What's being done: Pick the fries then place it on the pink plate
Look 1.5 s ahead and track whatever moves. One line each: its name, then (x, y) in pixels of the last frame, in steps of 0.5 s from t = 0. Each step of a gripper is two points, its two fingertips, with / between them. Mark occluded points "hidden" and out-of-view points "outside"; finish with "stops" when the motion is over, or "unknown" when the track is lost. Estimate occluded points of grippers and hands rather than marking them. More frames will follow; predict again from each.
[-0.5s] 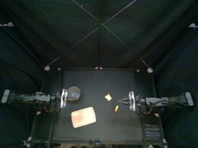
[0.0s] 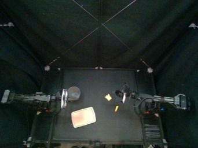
right gripper: (112, 92)/(112, 92) (110, 94)/(110, 98) (109, 95)/(109, 99) (107, 96)/(109, 100)

